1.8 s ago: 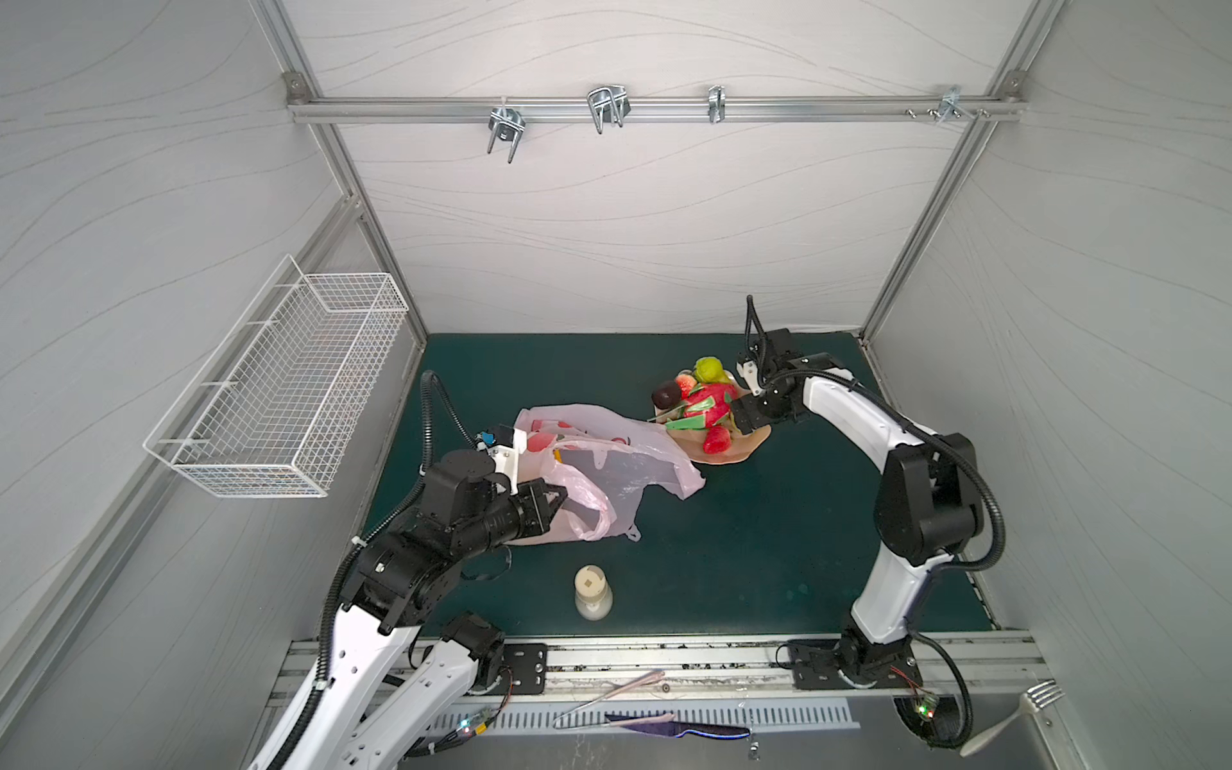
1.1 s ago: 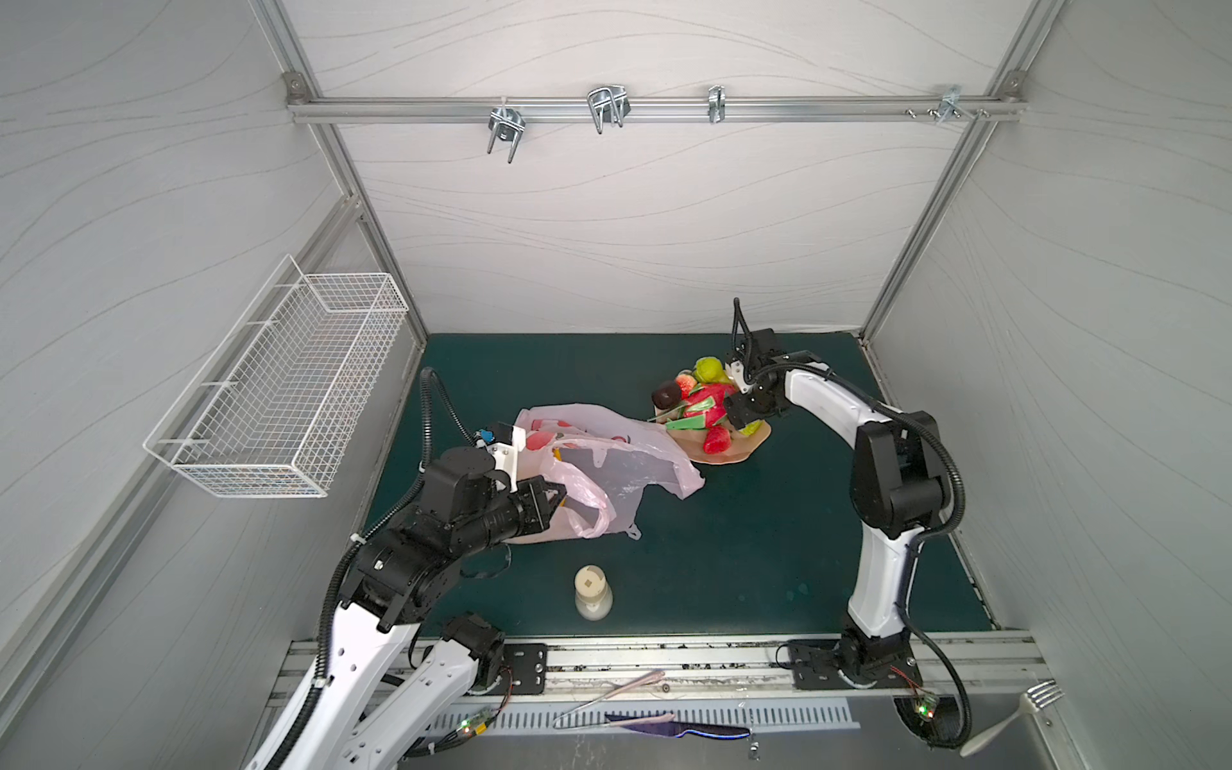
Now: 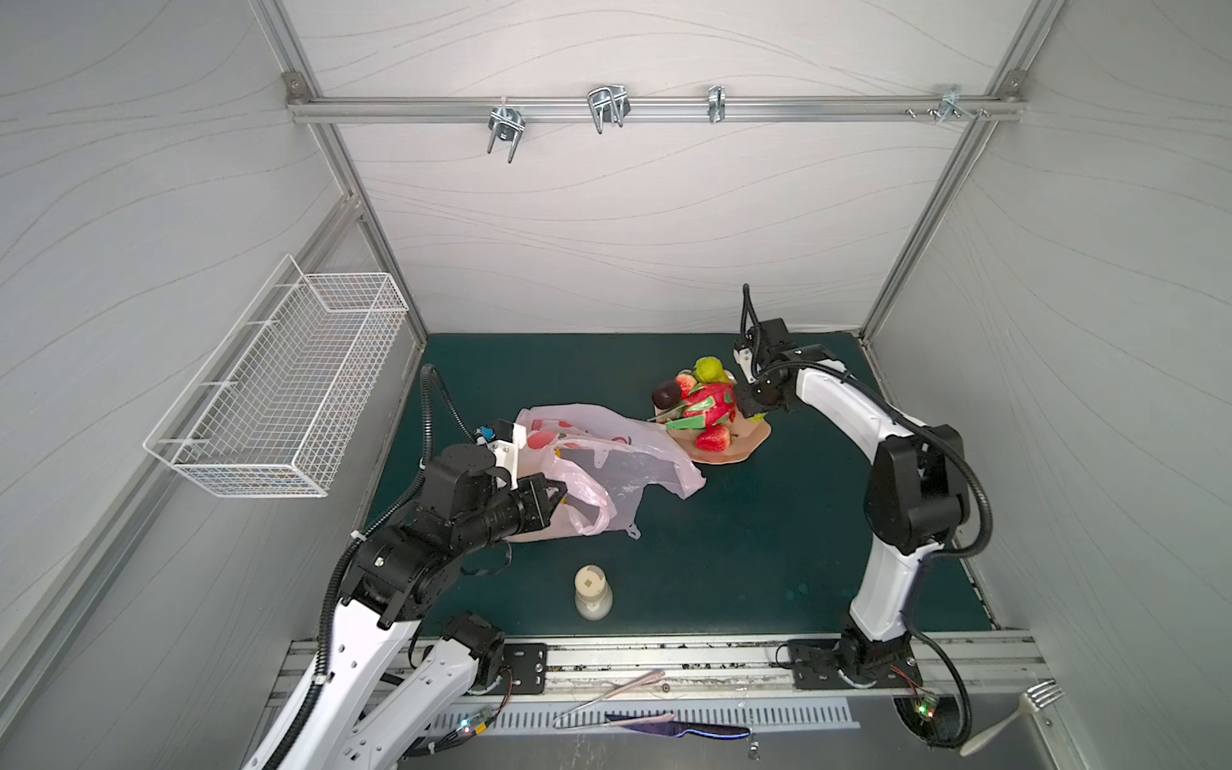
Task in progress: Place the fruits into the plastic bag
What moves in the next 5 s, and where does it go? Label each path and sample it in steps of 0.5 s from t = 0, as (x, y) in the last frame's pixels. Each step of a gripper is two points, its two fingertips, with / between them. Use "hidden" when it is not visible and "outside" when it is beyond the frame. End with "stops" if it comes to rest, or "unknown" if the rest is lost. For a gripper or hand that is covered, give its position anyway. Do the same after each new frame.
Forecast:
pink plastic bag: (597, 470) (597, 470) (597, 470) (594, 470) (591, 470) (585, 470) (580, 471) (570, 476) stops
yellow fruit: (753, 412) (735, 398) (659, 450) (641, 465) (622, 481) hidden hidden hidden hidden hidden hidden
robot's right gripper: (740, 407)/(765, 399) (743, 381)/(768, 381) (650, 455)/(668, 450) (630, 503)/(648, 485) (619, 514)/(635, 490) (588, 501)/(603, 478) (558, 499)/(575, 482) (529, 502)/(548, 496) (518, 512)/(546, 511) (573, 486)/(605, 486) (649, 466)/(684, 460)

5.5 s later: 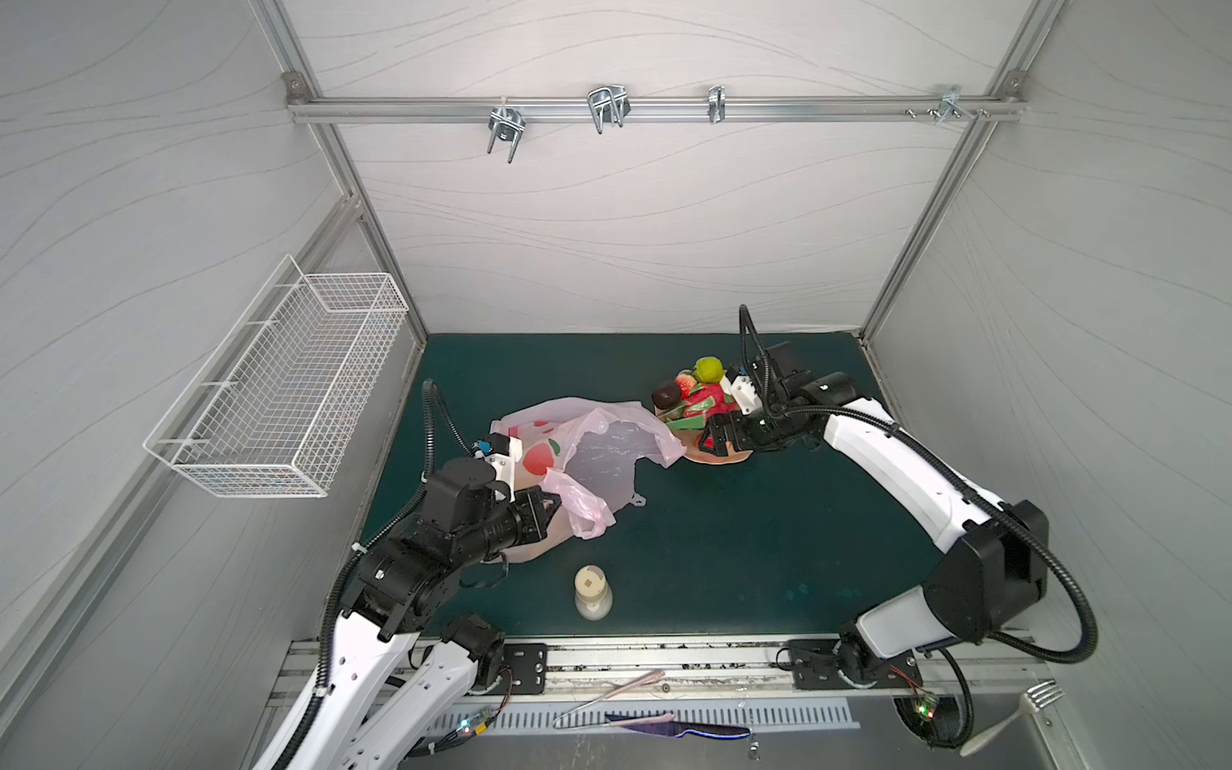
red fruit: (712, 439) (713, 439) (715, 439) (718, 441) (722, 441) (728, 437) (728, 425) (698, 436) (631, 468) (618, 491) (610, 485)
robot's right gripper: (701, 446)/(742, 444) (707, 451)/(745, 441) (700, 440)/(735, 428) (695, 441)/(728, 428) (699, 442)/(726, 433) (709, 439)/(736, 430) (719, 420)/(749, 414) (676, 440)/(702, 437) (612, 473)/(636, 463) (607, 499)/(631, 487) (591, 492)/(615, 481)

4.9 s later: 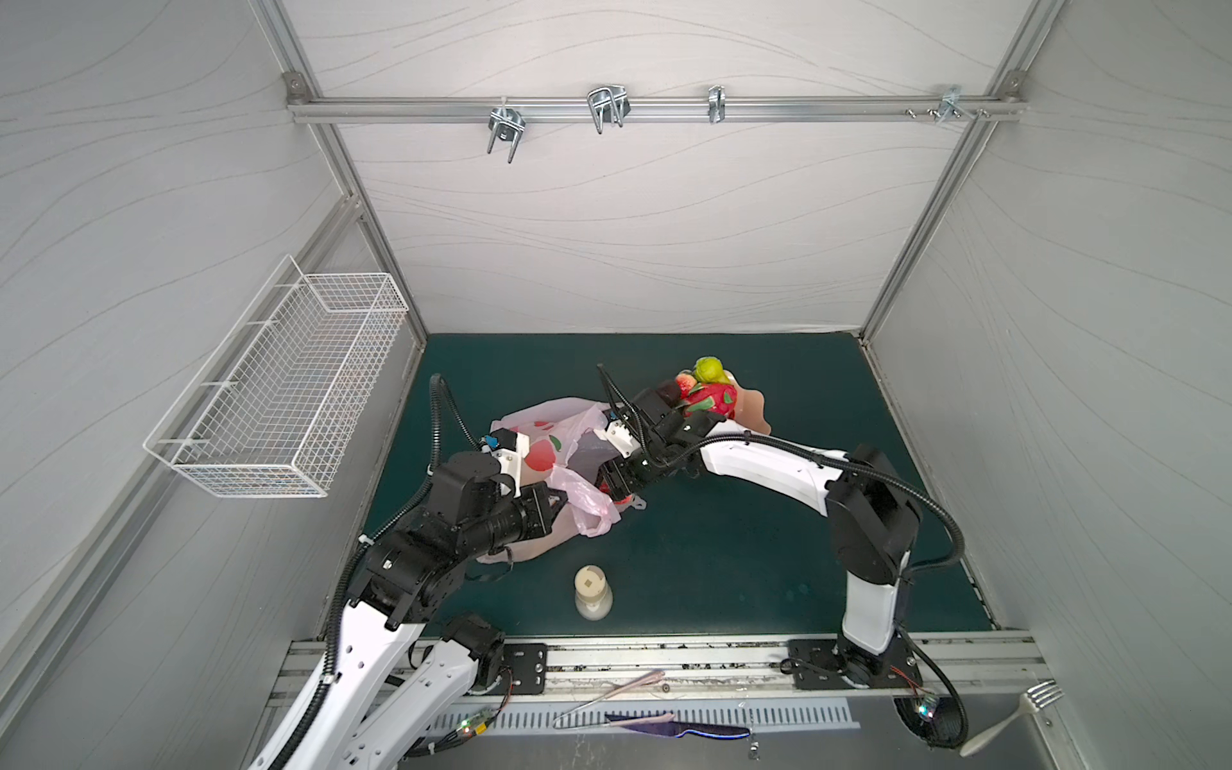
robot's right gripper: (595, 495)/(619, 483) (560, 492)/(584, 491) (528, 506)/(557, 518) (540, 512)/(572, 526) (573, 497)/(608, 502) (608, 475)/(641, 474) (662, 413)/(705, 410) (653, 398)/(696, 389) (646, 401)/(687, 388) stops

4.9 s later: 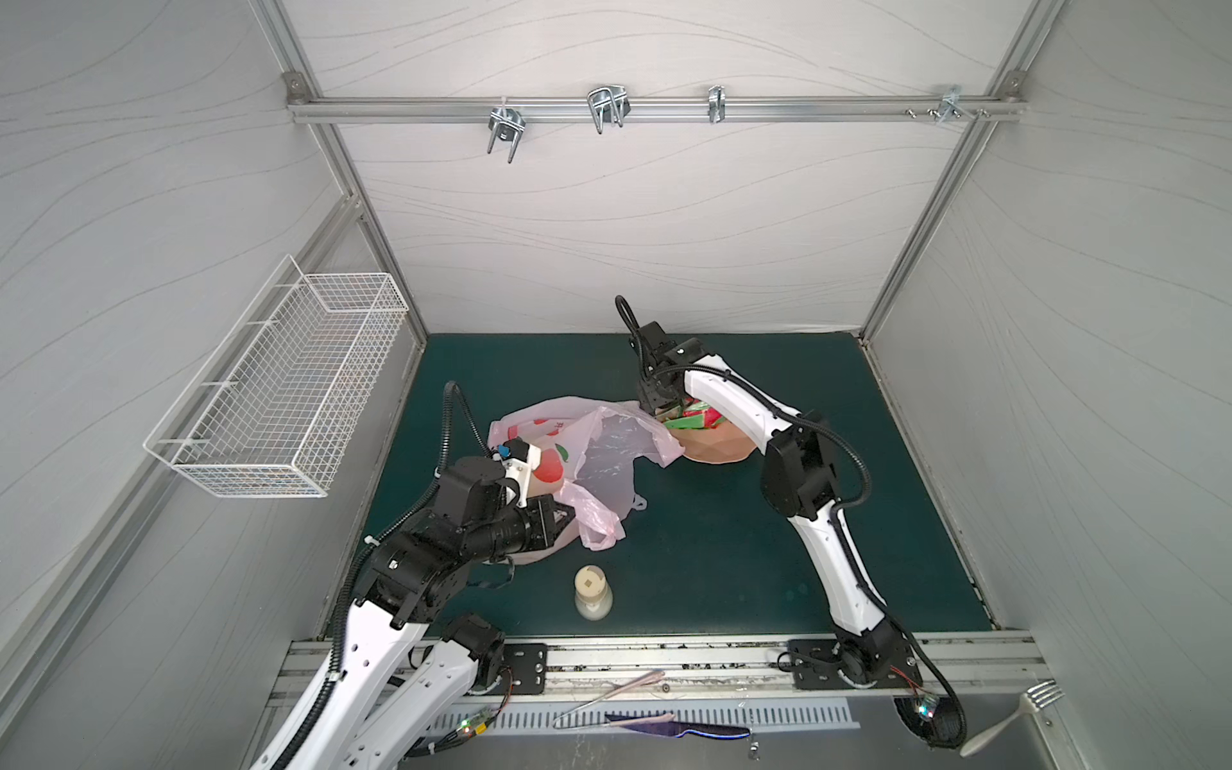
dark purple fruit: (666, 397) (664, 402) (670, 391) (697, 382) (662, 430) (643, 462) (615, 469) (593, 464) hidden hidden hidden
robot's right gripper: (652, 399)/(686, 385) (660, 407)/(688, 395) (667, 392)/(694, 382) (689, 382)/(718, 379) (651, 431)/(672, 425) (637, 482)/(657, 475) (602, 487)/(622, 480) (559, 493)/(578, 494) (530, 501)/(558, 508) (548, 507)/(577, 513) (584, 498)/(617, 497)

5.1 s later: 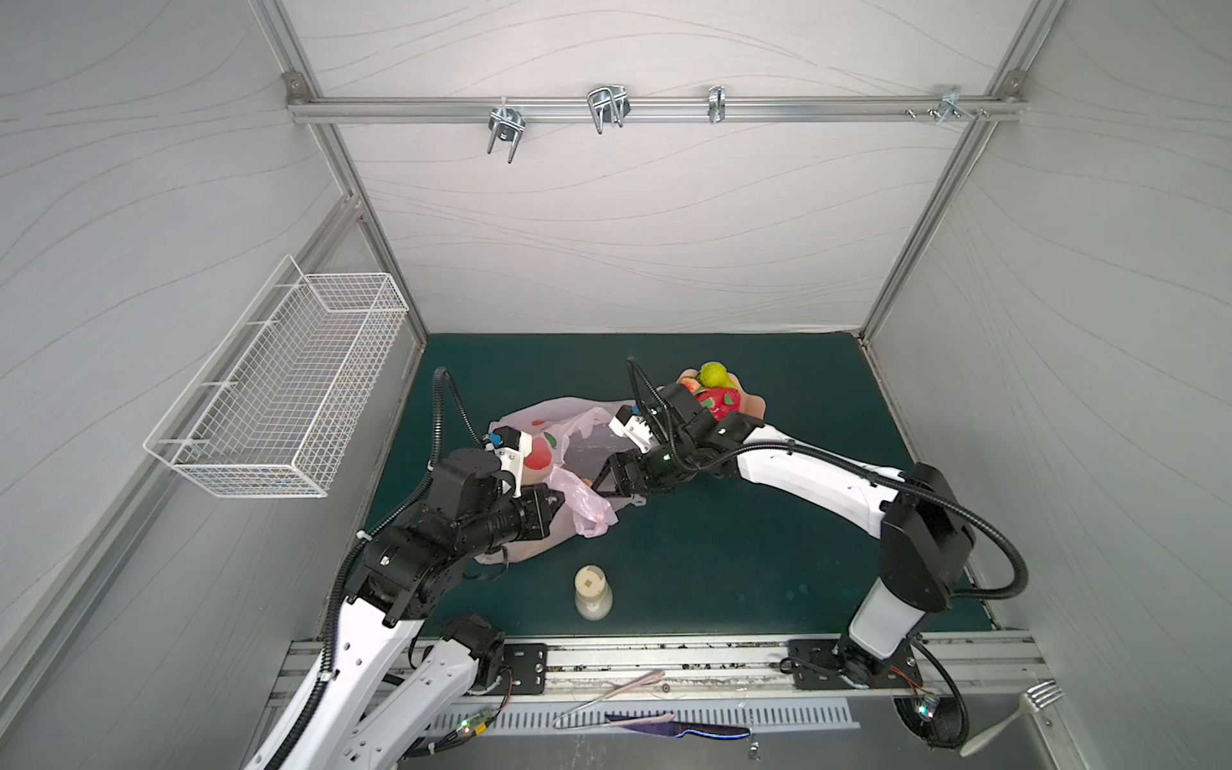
round green fruit: (712, 375) hidden (712, 375) (712, 375) (712, 375) (713, 376) (719, 373) (727, 353) (720, 348) (650, 413) (624, 462)
robot's right gripper: (593, 492)/(626, 490) (653, 448)/(690, 448) (716, 391)/(759, 385) (709, 379)/(747, 372) (703, 381)/(738, 376) (704, 382)/(734, 378) (709, 387)/(732, 383) (717, 362)/(740, 359) (713, 350)/(734, 349) (637, 428)/(653, 414) (619, 482)/(635, 466)

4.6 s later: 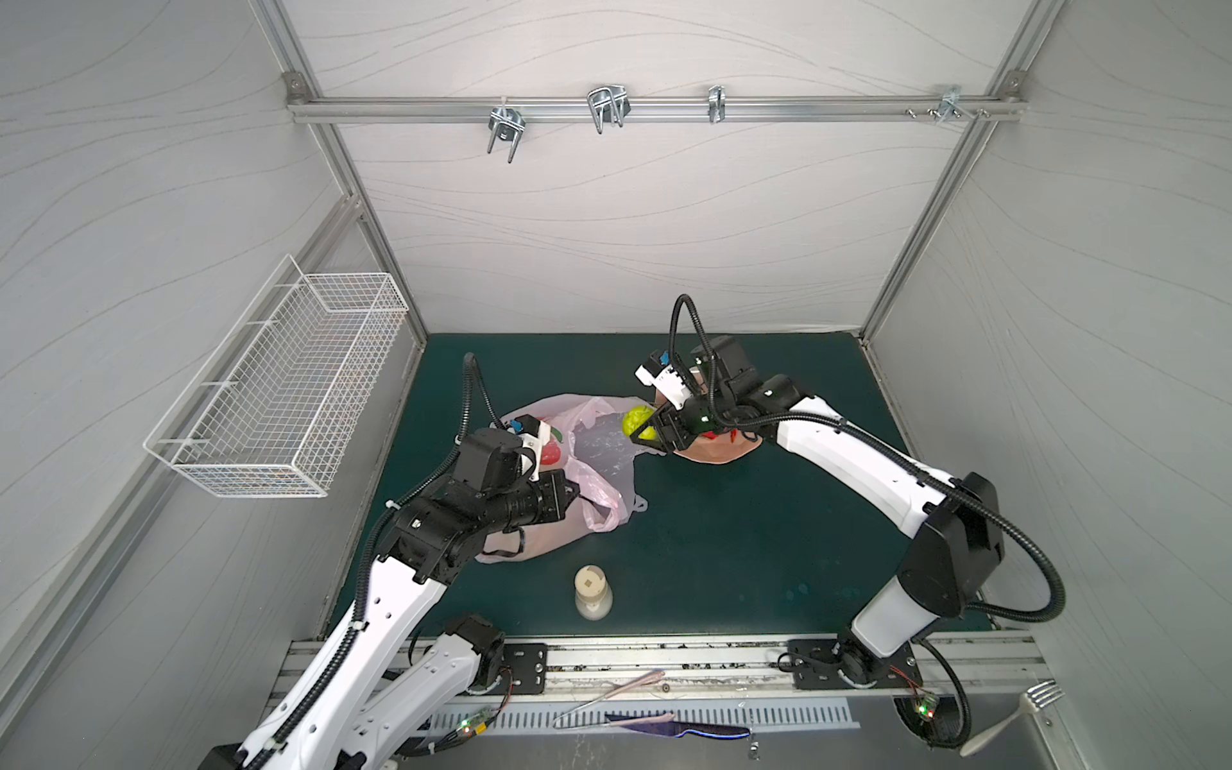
round green fruit: (639, 424) (622, 468) (603, 466) hidden hidden hidden hidden hidden hidden hidden hidden
robot's right gripper: (633, 437)/(649, 423) (617, 484)/(633, 469) (592, 493)/(607, 478) (543, 491)/(559, 488) (529, 502)/(557, 501) (576, 475)/(605, 473) (646, 435)/(679, 434) (679, 408)/(719, 392) (677, 393)/(715, 380) (677, 400)/(713, 389) (680, 396)/(706, 388)

